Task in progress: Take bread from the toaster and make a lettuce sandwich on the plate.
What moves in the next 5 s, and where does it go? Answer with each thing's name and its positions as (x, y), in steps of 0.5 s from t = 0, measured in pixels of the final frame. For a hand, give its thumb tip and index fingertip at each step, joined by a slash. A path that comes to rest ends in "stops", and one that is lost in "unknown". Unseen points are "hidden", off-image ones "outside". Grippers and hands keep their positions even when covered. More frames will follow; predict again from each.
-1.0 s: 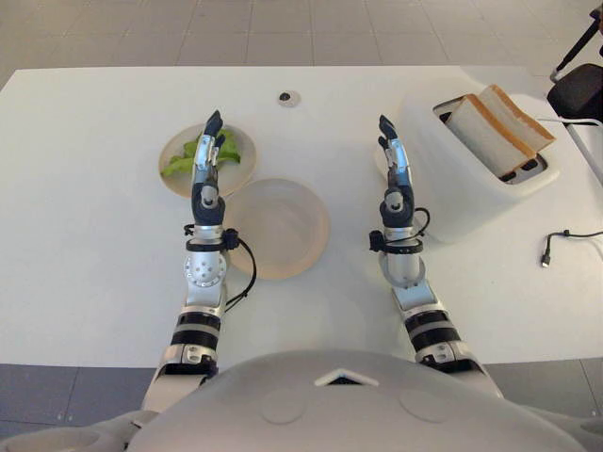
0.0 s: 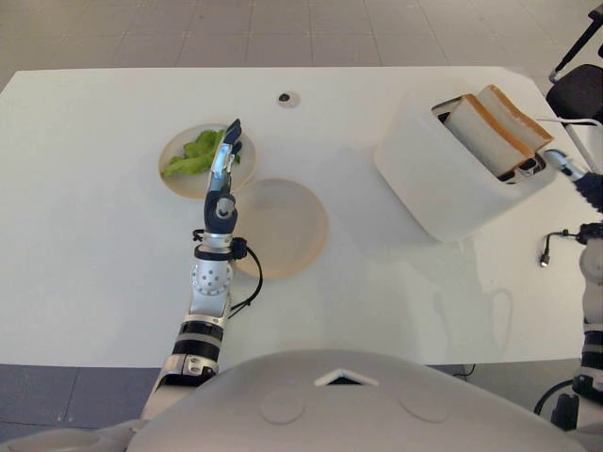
white bread slice: (510, 128) (490, 106) (469, 84) (415, 126) (352, 184) (302, 230) stops
white bread slice: (489, 140) (489, 140) (489, 140) (490, 140) (491, 139) (492, 138) (493, 137) (491, 138) (492, 139) (493, 140) (498, 130)
green lettuce leaf: (202, 153) (202, 153) (202, 153) (202, 155) (202, 157) (213, 159) (267, 174) (316, 223) (306, 213) (296, 202) (293, 199)
taupe round plate: (275, 229) (275, 229) (275, 229) (284, 229) (295, 229) (304, 229) stops
cream round plate: (207, 161) (207, 161) (207, 161) (204, 158) (199, 155) (197, 154) (203, 160) stops
left robot hand: (225, 204)/(237, 121) (220, 202)/(227, 118) (214, 200)/(216, 115) (203, 186)/(202, 120) (190, 170)/(186, 126) (189, 155)/(184, 132) (237, 163)/(239, 150) (290, 213)/(298, 198) (287, 212)/(295, 196) (284, 210)/(293, 194) (287, 216)/(294, 193)
right robot hand: (546, 154)/(599, 102) (531, 133)/(574, 93) (516, 112)/(550, 85) (455, 146)/(474, 107) (384, 192)/(385, 138) (337, 224)/(327, 149) (404, 195)/(414, 87) (514, 160)/(560, 50) (509, 157)/(546, 81) (503, 153)/(531, 113) (509, 140)/(532, 122)

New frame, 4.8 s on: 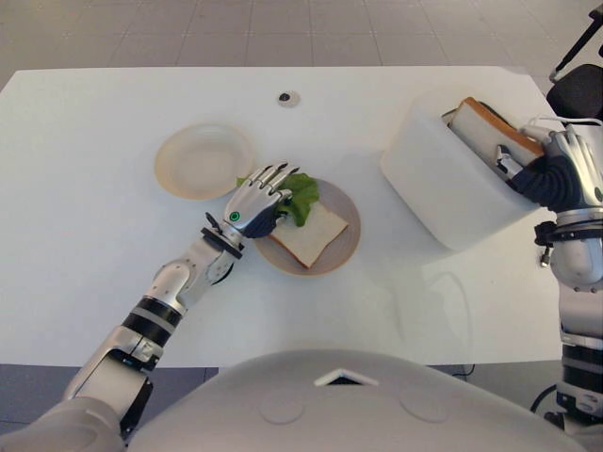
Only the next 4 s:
white bread slice: (305, 228) (304, 227) (303, 226) (301, 227) (299, 230) (296, 233) (284, 225) (280, 222) (308, 182)
white bread slice: (494, 140) (503, 115) (513, 90) (489, 96) (413, 149) (337, 202) (297, 209) (290, 204) (317, 167)
green lettuce leaf: (289, 196) (298, 204) (306, 213) (309, 218) (304, 218) (299, 218) (291, 211) (288, 209) (315, 171)
taupe round plate: (306, 227) (305, 226) (303, 225) (302, 225) (301, 227) (299, 230) (288, 222) (284, 218) (311, 178)
left robot hand: (283, 209)/(291, 193) (294, 226)/(299, 192) (304, 244)/(307, 192) (311, 255)/(314, 196) (312, 257)/(318, 209) (313, 259)/(322, 222) (307, 254)/(314, 208) (258, 292)/(266, 273) (293, 240)/(298, 228)
right robot hand: (499, 151)/(523, 132) (524, 124)/(546, 106) (549, 97)/(569, 80) (532, 100)/(549, 84) (450, 146)/(464, 133) (368, 193)/(380, 182) (369, 203)/(369, 158) (327, 298)/(316, 276) (321, 252)/(316, 240)

